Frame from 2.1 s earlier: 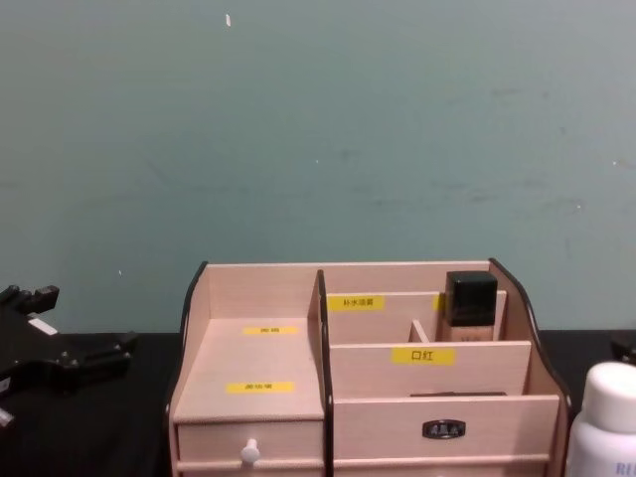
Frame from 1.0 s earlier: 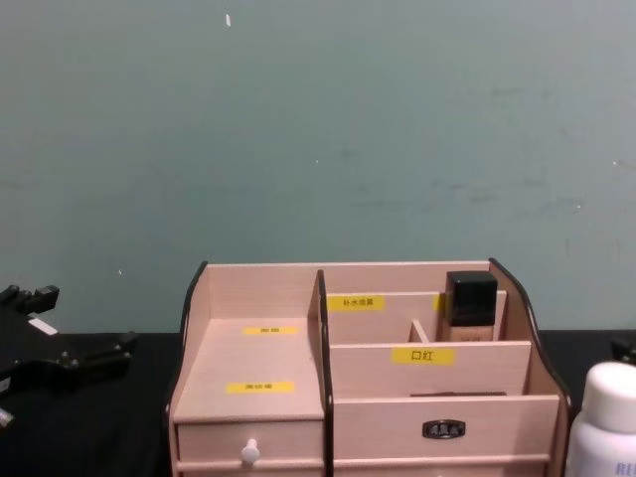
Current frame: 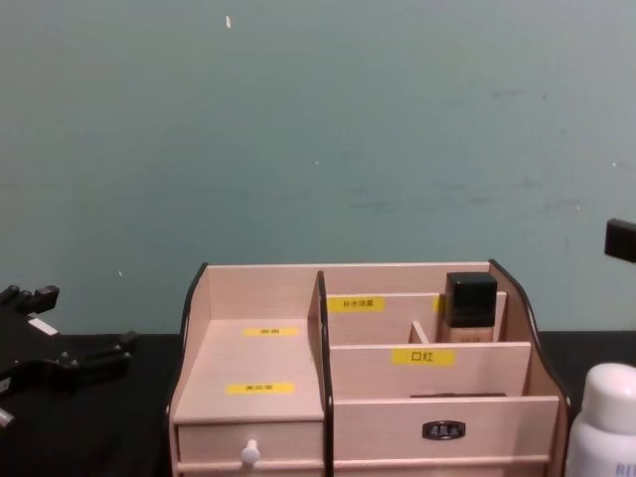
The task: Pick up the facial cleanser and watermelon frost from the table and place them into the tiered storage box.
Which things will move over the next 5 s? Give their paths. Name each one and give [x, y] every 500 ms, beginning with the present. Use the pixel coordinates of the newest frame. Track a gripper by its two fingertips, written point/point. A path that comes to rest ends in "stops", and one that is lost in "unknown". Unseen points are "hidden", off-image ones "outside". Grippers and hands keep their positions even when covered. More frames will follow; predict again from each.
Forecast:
white spray bottle: [599, 475] [599, 475] [599, 475] [599, 475] [599, 475] [599, 475] [598, 475] [597, 475] [578, 444] [523, 349] [464, 265]
robot's right gripper: [614, 242]/outside [616, 401]/outside outside outside [557, 473]/[617, 420] [547, 472]/[607, 419] [555, 463]/[598, 425] [559, 460]/[595, 428] [538, 423]/[573, 390] [471, 319]/[507, 286] [405, 238]/[443, 211]

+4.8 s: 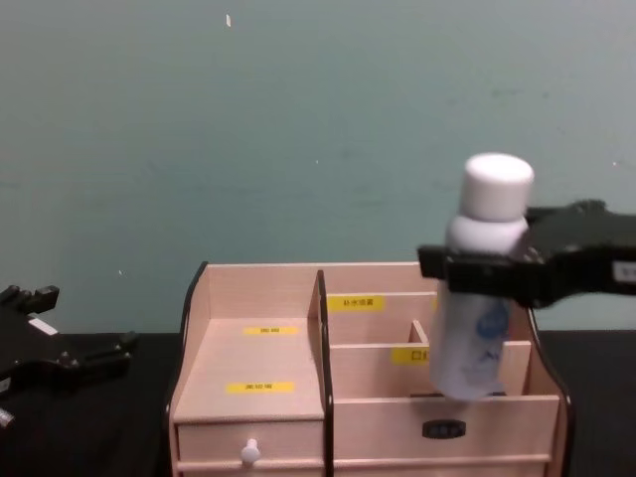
white spray bottle: [481, 278] [438, 245] [410, 237] [391, 239] [385, 259] [382, 287] [382, 306] [384, 310] [387, 313] [382, 312] [380, 312]
robot's right gripper: [430, 259]/[468, 230] [390, 225]/[428, 201] [372, 221]/[408, 199] [351, 220]/[387, 198] [345, 239]/[381, 218] [344, 271]/[379, 250] [348, 296]/[382, 275] [344, 297]/[384, 273] [338, 299]/[396, 263] [361, 267]/[423, 221] [391, 315]/[460, 259]

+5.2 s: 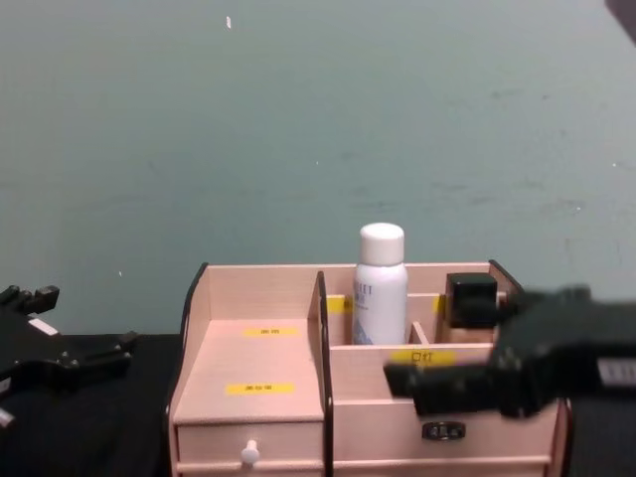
robot's right gripper: [398, 383]/[470, 321] outside/[502, 463] outside outside outside outside outside outside outside stops

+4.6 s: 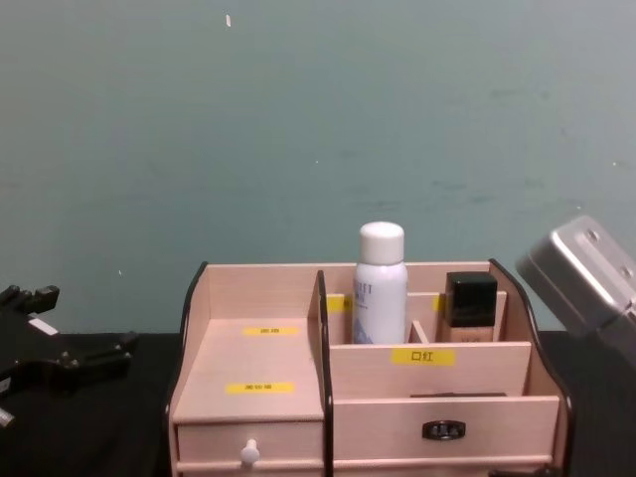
clear jar with blue lid: hidden hidden [411, 475] [389, 472] [346, 427] [306, 371] [276, 333] [269, 331] [269, 338] [269, 344] [268, 350]
robot's right gripper: outside outside outside outside/[421, 439] [319, 428]/[373, 377] [270, 340]/[324, 304] [253, 322]/[305, 289] [244, 322]/[295, 290] [244, 338]/[295, 306] [242, 342]/[304, 303] [241, 305]/[313, 262]

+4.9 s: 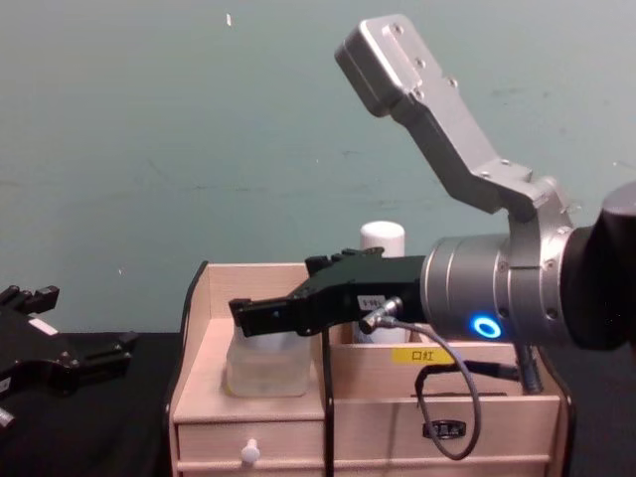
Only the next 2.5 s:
robot's right gripper: [241, 312]/[312, 269] [283, 248]/[359, 206] [486, 177]/[571, 141] outside [634, 318]/outside [634, 314]/outside

